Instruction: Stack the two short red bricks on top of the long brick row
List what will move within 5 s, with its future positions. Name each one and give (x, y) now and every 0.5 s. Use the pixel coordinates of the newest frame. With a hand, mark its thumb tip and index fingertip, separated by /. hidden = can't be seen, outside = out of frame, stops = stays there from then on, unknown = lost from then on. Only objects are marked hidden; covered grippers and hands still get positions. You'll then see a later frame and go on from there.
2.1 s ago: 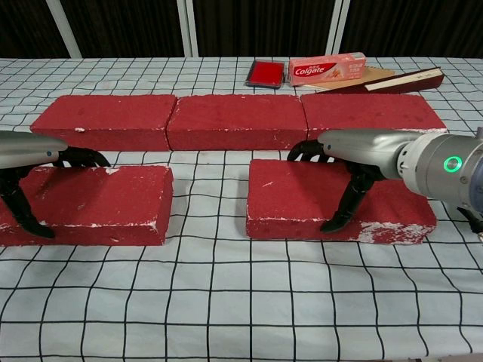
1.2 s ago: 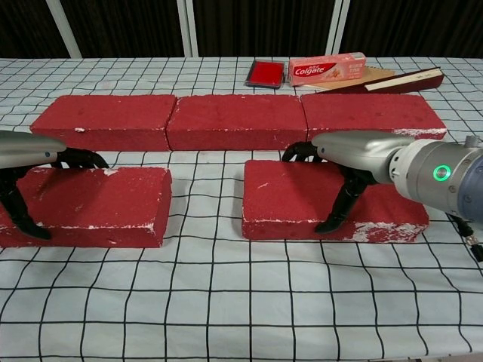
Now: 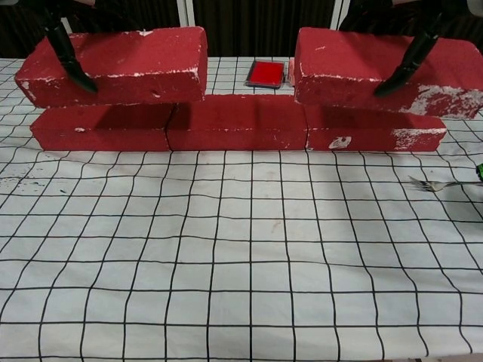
short red brick: (117, 67) (135, 70) (143, 78) (147, 85) (149, 91) (154, 93) (155, 95) (157, 97) (158, 97) (160, 99) (160, 100)
short red brick with white chipped patch: (386, 72) (360, 68) (326, 77) (304, 82) (301, 85) (304, 88) (305, 92) (306, 94) (307, 94) (307, 97) (306, 99)
left robot hand: (96, 90)/(143, 32) (118, 88)/(158, 39) (127, 96)/(159, 49) (130, 103)/(161, 57) (134, 108)/(170, 62) (139, 110)/(174, 65) (141, 111)/(175, 67) (143, 112)/(177, 68) (144, 112)/(178, 69) (146, 115)/(179, 72) (147, 116)/(180, 73)
right robot hand: (375, 94)/(339, 32) (345, 85)/(317, 35) (313, 94)/(290, 46) (291, 99)/(268, 51) (288, 102)/(265, 54) (291, 105)/(266, 58) (292, 110)/(266, 63) (292, 112)/(266, 65) (293, 112)/(268, 66) (292, 114)/(268, 68) (292, 117)/(268, 71)

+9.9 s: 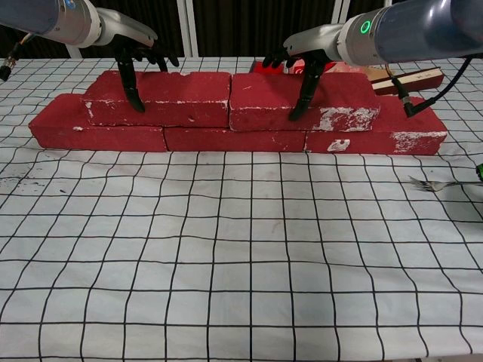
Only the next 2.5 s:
left robot hand: (143, 111)/(178, 66) (142, 109)/(176, 64) (142, 109)/(176, 64) (143, 109)/(178, 63) (141, 102)/(174, 54) (131, 81)/(171, 23)
right robot hand: (289, 119)/(263, 66) (289, 115)/(262, 61) (288, 112)/(261, 58) (289, 109)/(262, 53) (287, 105)/(262, 44) (341, 54)/(321, 0)

